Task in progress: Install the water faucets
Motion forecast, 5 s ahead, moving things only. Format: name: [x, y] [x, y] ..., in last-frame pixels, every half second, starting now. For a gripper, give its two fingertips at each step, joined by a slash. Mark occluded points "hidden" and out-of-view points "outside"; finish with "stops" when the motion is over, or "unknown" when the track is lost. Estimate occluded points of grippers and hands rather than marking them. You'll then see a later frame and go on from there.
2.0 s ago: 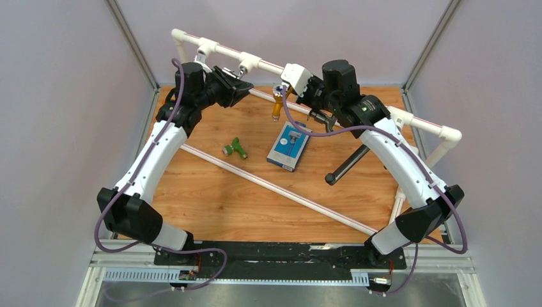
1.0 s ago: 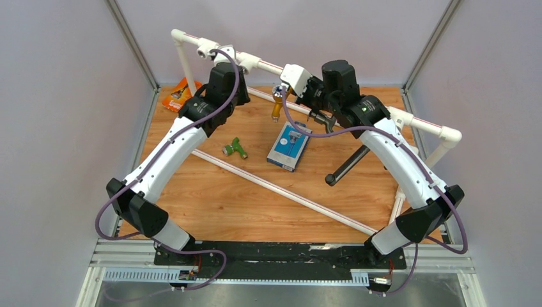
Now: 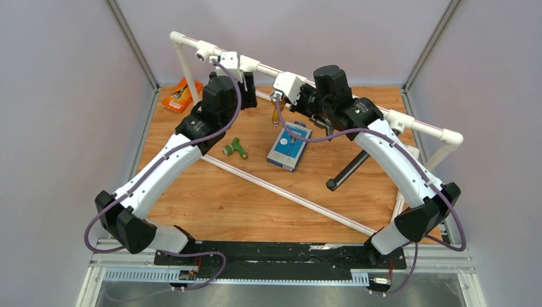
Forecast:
robot's left gripper: [236, 87]/[255, 87] [234, 84]/[247, 80] [239, 81]/[239, 81] [240, 82]/[240, 82] [239, 83]/[239, 83] [233, 83]/[250, 97] [221, 79]/[238, 83] [232, 68]/[253, 70] [230, 75]/[250, 82] [235, 85]/[235, 85] [233, 81]/[240, 90]

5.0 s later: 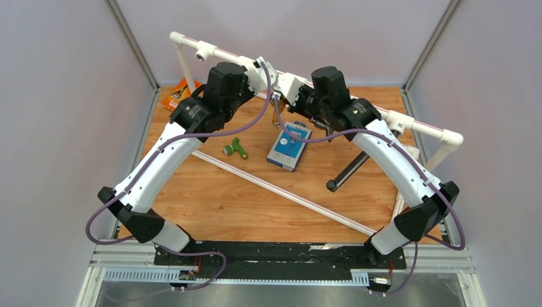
robot's left gripper: [234, 83]/[239, 89] [195, 72]/[222, 82] [220, 109]/[223, 92] [238, 98]/[234, 80] [243, 90]/[239, 78] [241, 86]/[241, 81] [234, 85]/[240, 87] [228, 80]/[247, 93] [187, 85]/[207, 78] [224, 104]/[226, 85] [238, 94]/[236, 77]

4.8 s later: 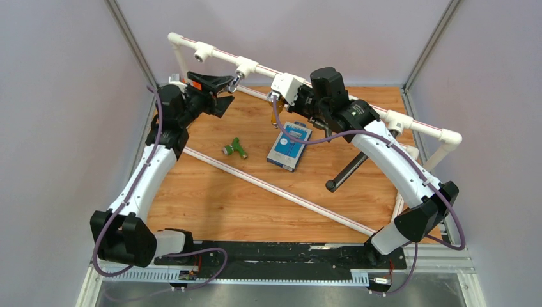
robot's left gripper: [233, 96]/[232, 78] [238, 86]/[237, 80] [239, 82]/[239, 82] [235, 86]/[237, 87] [216, 83]/[235, 94] [215, 95]/[223, 86] [228, 94]/[226, 79] [237, 93]/[232, 74] [240, 83]/[237, 73] [240, 85]/[242, 78] [235, 91]/[247, 91]

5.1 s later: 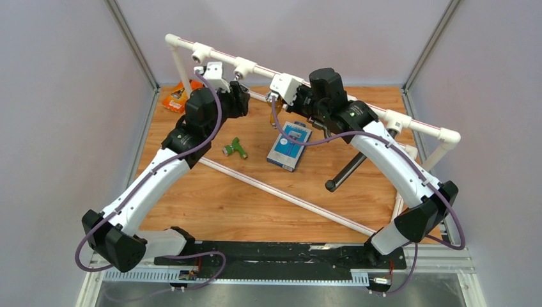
chrome faucet: [240, 90] [238, 92] [239, 93] hidden hidden [231, 87] [231, 87] [231, 87] [231, 87] hidden [230, 82]
robot's left gripper: [233, 93]/[247, 93] [214, 86]/[224, 77] [230, 90]/[236, 79] [235, 84]/[240, 83] [229, 84]/[239, 92] [203, 80]/[228, 82] [224, 108]/[228, 91] [233, 100]/[231, 82] [231, 90]/[228, 82] [229, 84]/[230, 83] [231, 91]/[237, 97]

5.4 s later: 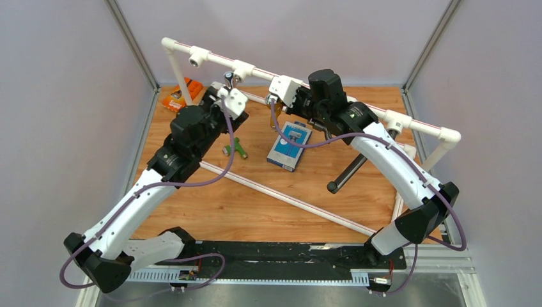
robot's left gripper: [221, 93]/[239, 106] [221, 85]/[239, 89] [234, 86]/[234, 86] [232, 86]/[241, 96] [213, 84]/[231, 91] [205, 105]/[210, 92] [233, 98]/[228, 83] [239, 84]/[236, 77] [234, 86]/[238, 84] [226, 87]/[235, 98] [190, 91]/[215, 94]

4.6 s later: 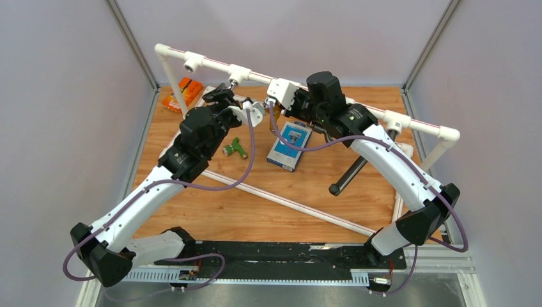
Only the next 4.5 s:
chrome faucet: [228, 90] [225, 92] [226, 92] [227, 92] [229, 92] [224, 88] [223, 85] [226, 84] [234, 83] [248, 81]
white pipe frame with mounted taps: [303, 140] [303, 140] [303, 140] [303, 140] [303, 140] [301, 140] [300, 139] [301, 137] [308, 136] [320, 134]
robot's left gripper: [224, 85]/[236, 100] [187, 95]/[210, 93] [216, 107]/[218, 91] [228, 100]/[225, 85] [226, 88]/[226, 87] [223, 91]/[226, 89] [223, 89]/[229, 92] [226, 87]/[232, 92] [202, 89]/[221, 101] [180, 117]/[201, 123]
robot's right gripper: [291, 103]/[292, 102] [291, 103]/[292, 102] [291, 103]/[292, 102] [291, 103]/[292, 102] [291, 103]/[292, 101] [289, 104]/[290, 103] [289, 102]/[289, 101] [286, 107]/[290, 98] [284, 126]/[297, 101] [305, 120]/[318, 92]

